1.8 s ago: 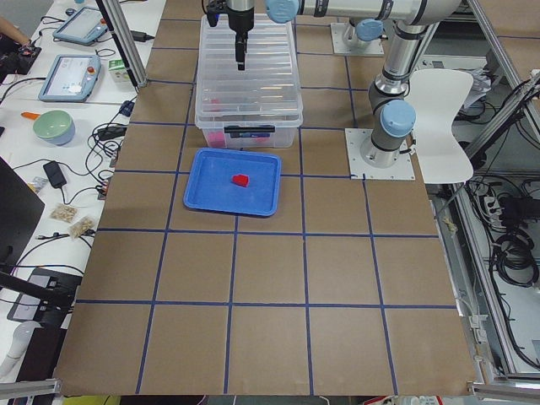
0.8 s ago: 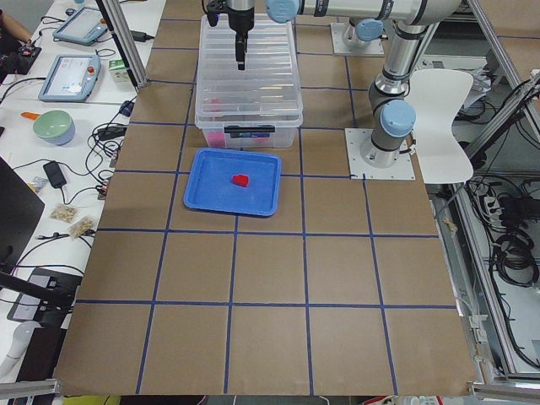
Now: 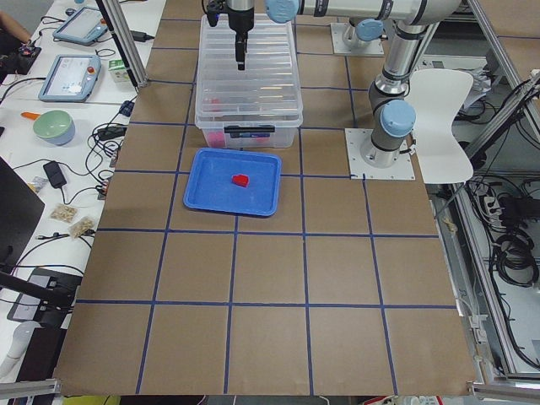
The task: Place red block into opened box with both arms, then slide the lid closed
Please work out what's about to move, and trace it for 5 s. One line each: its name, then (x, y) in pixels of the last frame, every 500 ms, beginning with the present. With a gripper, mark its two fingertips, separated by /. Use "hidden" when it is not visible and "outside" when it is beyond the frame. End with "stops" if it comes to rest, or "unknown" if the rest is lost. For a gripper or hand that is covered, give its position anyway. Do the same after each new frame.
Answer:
clear ribbed box lid: (248, 67) (248, 67) (248, 67) (248, 67) (248, 67) (248, 63) (248, 56) (248, 50) (247, 44) (247, 40) (247, 36)
robot's right gripper: outside outside (243, 13)/(246, 2) (240, 18)/(243, 7) (239, 19)/(242, 8) (239, 20)/(242, 8) (239, 17)/(242, 5) (239, 13)/(242, 1) (239, 8)/outside (239, 4)/outside outside

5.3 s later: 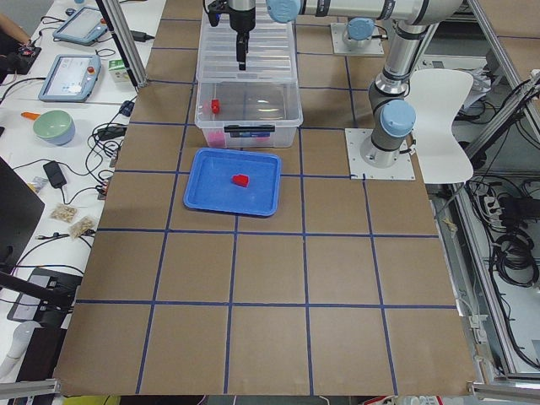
red block: (240, 180) (240, 180) (240, 180) (240, 180) (240, 180) (240, 180) (240, 179) (234, 176) (233, 145) (236, 105) (243, 104)
robot's left gripper: (243, 70)/(246, 54) (240, 86)/(244, 69) (245, 140)/(249, 119) (246, 183)/(251, 161) (237, 190)/(243, 168) (236, 191)/(242, 170) (238, 189)/(243, 172) (233, 183)/(236, 175) (228, 157)/(230, 148) (235, 112)/(237, 104) (243, 109)/(245, 101)

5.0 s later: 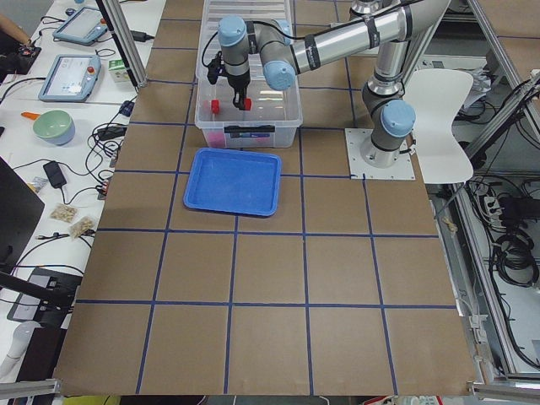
red block: (244, 104) (249, 111) (250, 115) (250, 118) (250, 120) stops
robot's left gripper: (243, 110)/(245, 102) (249, 118)/(250, 111) (249, 119)/(250, 113) (249, 124)/(250, 117) (249, 126)/(250, 118) (243, 124)/(246, 110) (235, 108)/(238, 93) (238, 81)/(243, 64) (241, 73)/(247, 57) stops

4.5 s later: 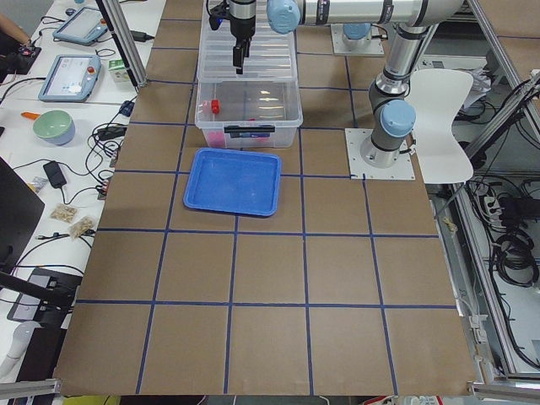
clear ribbed box lid: (247, 31) (248, 34) (248, 37) (248, 41) (248, 48) (248, 57) (248, 67) stops
robot's right gripper: outside outside outside (244, 1)/outside (243, 7)/outside (242, 14)/(244, 4) (242, 18)/(244, 8) (239, 8)/outside outside outside outside

